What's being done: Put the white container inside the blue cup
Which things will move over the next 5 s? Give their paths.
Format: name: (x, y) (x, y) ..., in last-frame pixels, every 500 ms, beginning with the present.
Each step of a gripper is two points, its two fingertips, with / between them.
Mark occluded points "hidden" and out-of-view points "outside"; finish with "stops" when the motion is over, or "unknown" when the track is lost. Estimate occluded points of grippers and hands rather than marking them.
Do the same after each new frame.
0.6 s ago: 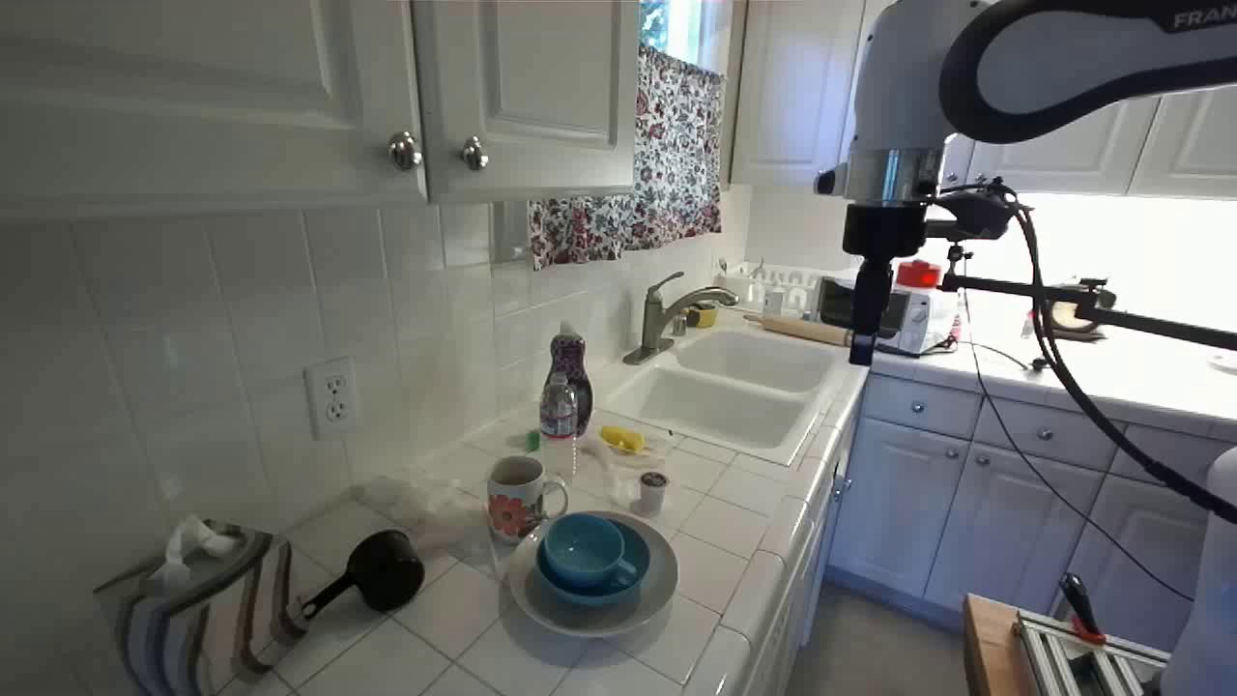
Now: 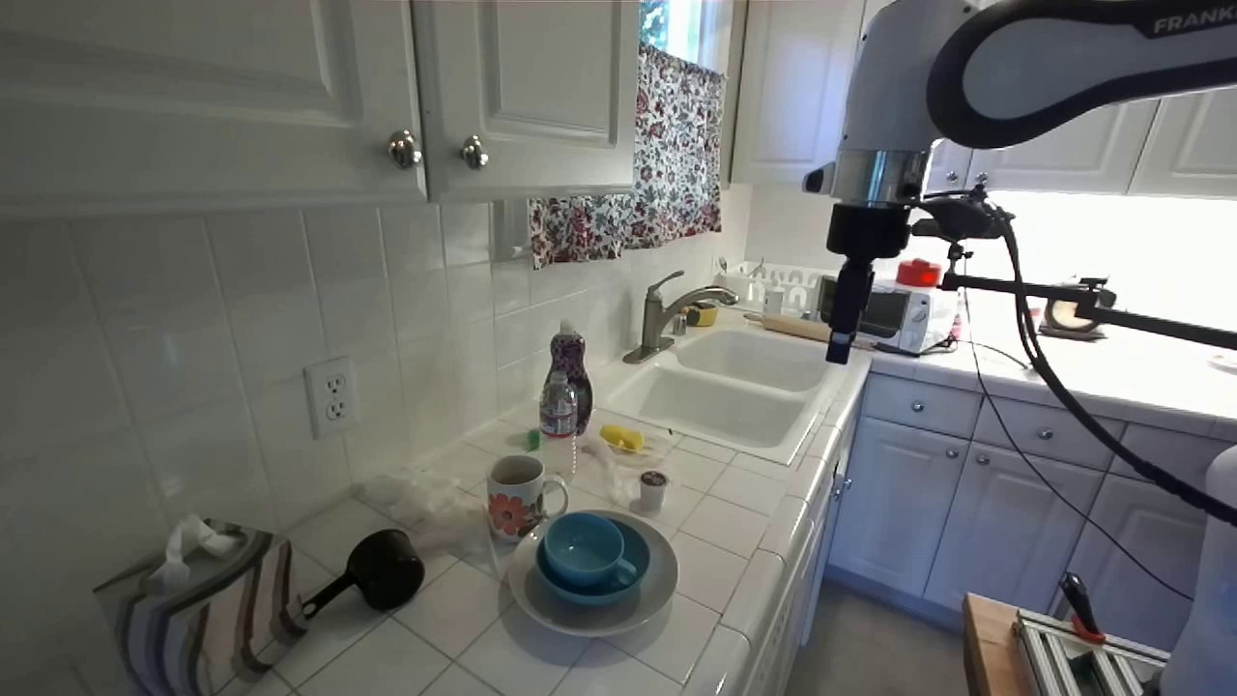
white coffee pod: (653, 489) (653, 489) (653, 489) (653, 489) (653, 489) (653, 489) (653, 489) (652, 489) (651, 489) (657, 467) (663, 445)
gripper: (846, 339)/(836, 361) (759, 366)/(737, 381) (709, 398)/(679, 412) (701, 419)/(666, 435) (691, 444)/(654, 460) (681, 457)/(644, 475) (670, 465)/(632, 484) (665, 477)/(634, 493) (660, 482)/(638, 493) (661, 448)/(639, 458) (670, 437)/(652, 446)

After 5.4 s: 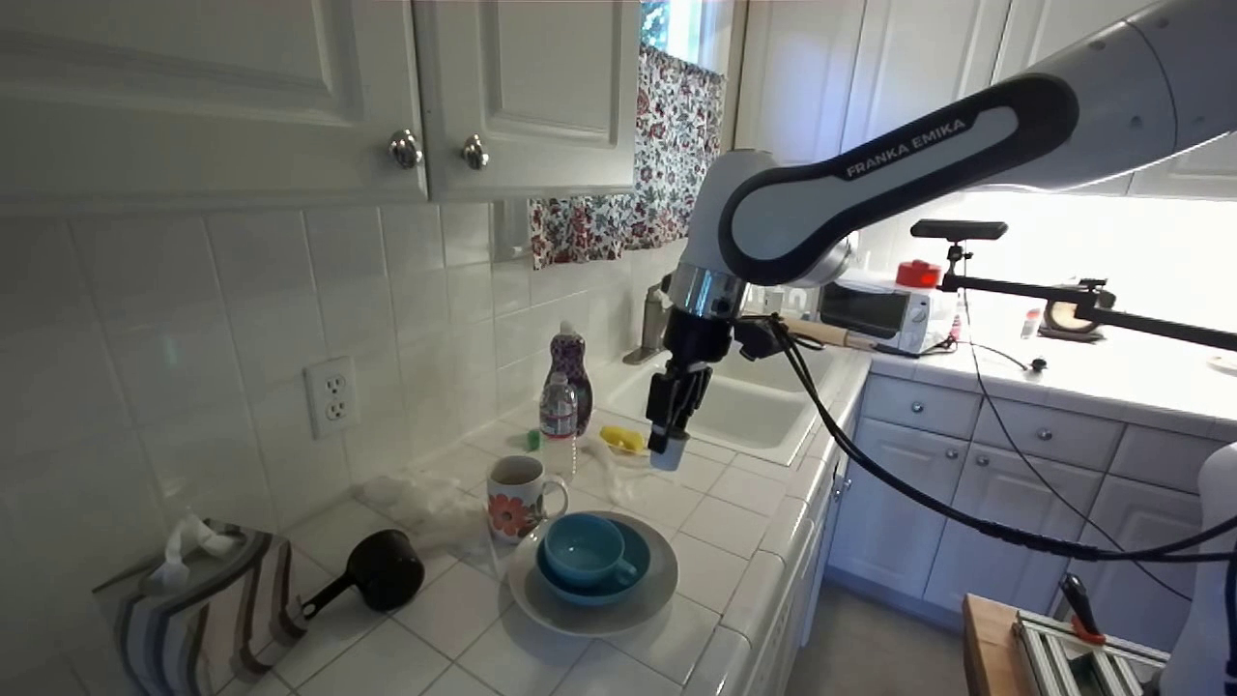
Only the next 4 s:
white coffee pod: (667, 449) (658, 452) (626, 479) (594, 508) (589, 527) (588, 541) stops
gripper: (673, 439)/(657, 449) (666, 442)/(650, 451) (632, 476)/(615, 489) (600, 496)/(583, 511) (586, 521)/(568, 538) (586, 516)/(557, 543) (586, 485)/(553, 510) (589, 473)/(552, 494) (606, 447)/(564, 461)

